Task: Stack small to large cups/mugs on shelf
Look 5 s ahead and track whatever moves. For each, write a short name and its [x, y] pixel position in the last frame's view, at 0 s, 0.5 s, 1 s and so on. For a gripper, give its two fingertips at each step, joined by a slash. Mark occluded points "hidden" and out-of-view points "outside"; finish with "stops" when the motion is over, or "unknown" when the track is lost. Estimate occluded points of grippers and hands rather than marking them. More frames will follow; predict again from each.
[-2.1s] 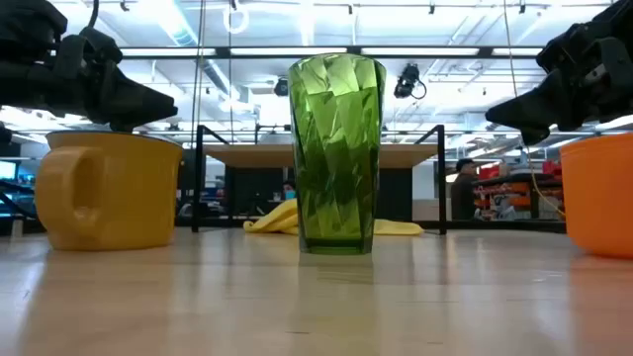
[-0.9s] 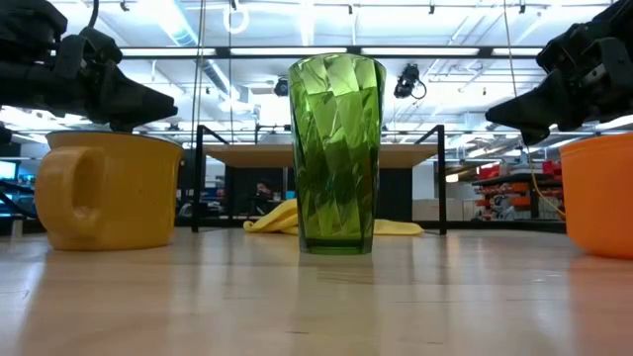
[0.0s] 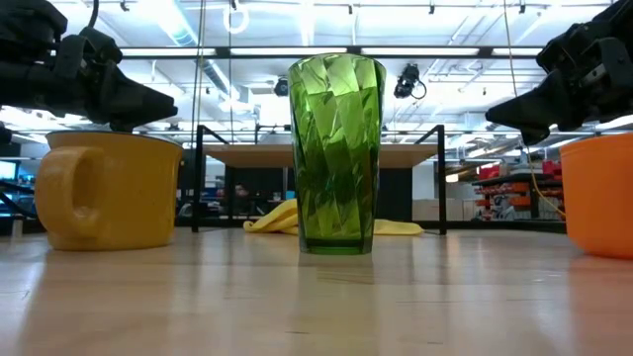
robot's left gripper: [177, 110]/[173, 102] [177, 110]/[174, 103] [177, 109]/[174, 101] [179, 95]/[175, 81] [179, 94]/[175, 82] [176, 89]/[171, 76] [175, 90]/[171, 77] [173, 111]/[169, 100] [174, 109]/[171, 98] [173, 115]/[170, 104] [173, 117]/[170, 105]
robot's right gripper: [488, 116]/[485, 119] [488, 116]/[485, 119] [486, 107]/[483, 111] [483, 54]/[481, 60] outside outside outside/[456, 3] [519, 23]/[519, 30] [544, 12]/[543, 20] [550, 18]/[549, 26] [552, 12]/[552, 20]

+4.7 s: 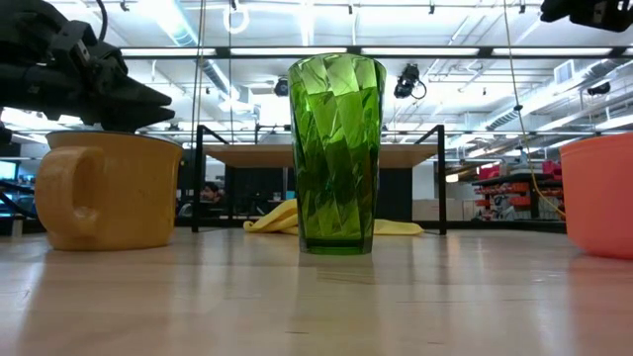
orange plastic cup: [625, 196] [625, 196] [625, 196] [625, 196] [625, 196] [625, 196] [626, 196] [628, 196] [624, 193] [620, 190] [583, 149]
robot's right gripper: [550, 12]/[550, 20] [552, 12]/[551, 20] [550, 12]/[550, 20] [582, 18]/[583, 28] outside outside outside outside outside outside [624, 145]/[624, 145]

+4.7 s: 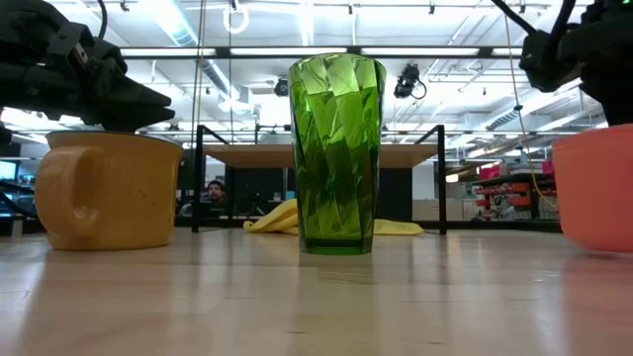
orange plastic cup: [618, 189] [560, 122] [502, 54] [451, 85] [398, 82] [381, 113] [379, 122] stops
robot's right gripper: outside [603, 122]/[604, 122] [513, 54]/[513, 54] [457, 76]/[458, 77] [399, 72]/[399, 72] [383, 110]/[384, 110] [383, 115]/[383, 115] [380, 115]/[381, 115] [380, 114]/[381, 115] [383, 116]/[385, 117] [386, 110]/[389, 110]

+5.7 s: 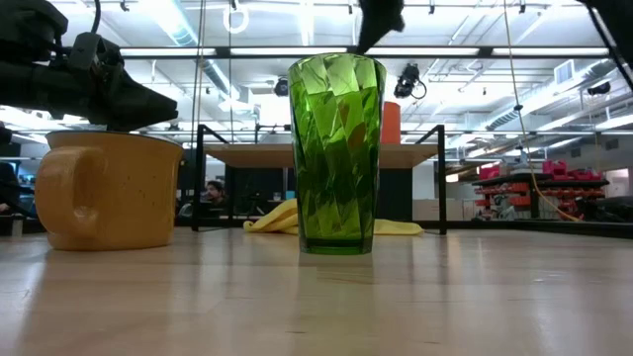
robot's right gripper: [358, 54]/[358, 54] [362, 95]/[362, 95] [362, 99]/[362, 99] [360, 104]/[360, 104] [363, 110]/[363, 110] [370, 110]/[370, 110] [370, 110]/[370, 110] [370, 110]/[370, 110] [370, 110]/[370, 110] [364, 95]/[365, 95] outside

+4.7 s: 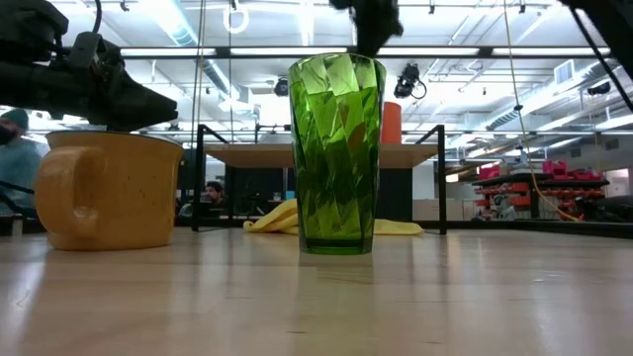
robot's left gripper: [176, 118]/[175, 110] [176, 118]/[176, 110] [176, 117]/[175, 108] [176, 115]/[175, 106] [177, 102]/[175, 94] [163, 89]/[162, 84] [110, 118]/[111, 114] [103, 148]/[106, 145] [110, 155]/[116, 152] [116, 164]/[122, 160] [114, 174]/[117, 172]
robot's right gripper: [360, 66]/[361, 66] outside outside outside [494, 85]/[493, 86] [498, 137]/[498, 138] [499, 148]/[499, 149] stops

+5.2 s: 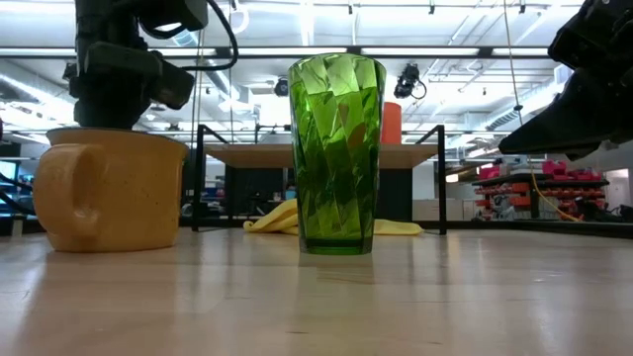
yellow ceramic mug: [110, 190] [106, 187] [101, 184] [98, 182] [98, 182] [99, 181] [100, 179] [101, 176] [104, 164] [139, 123] [199, 72]
robot's left gripper: [118, 173]/[120, 171] [135, 164]/[137, 161] [126, 160]/[126, 157] [124, 168]/[124, 165] [124, 170]/[125, 166] [130, 168]/[131, 162] [132, 166]/[133, 162] [136, 167]/[136, 164] [137, 167]/[138, 165] [167, 108]/[167, 107] [220, 66]/[221, 65]
robot's right gripper: [501, 148]/[499, 151] [502, 120]/[498, 125] [497, 87]/[492, 94] [401, 98]/[398, 106] [199, 82]/[206, 93] [97, 108]/[111, 118] [104, 120]/[117, 128] [188, 195]/[196, 194] [237, 254]/[241, 249] [290, 220]/[291, 220] [437, 155]/[437, 155]

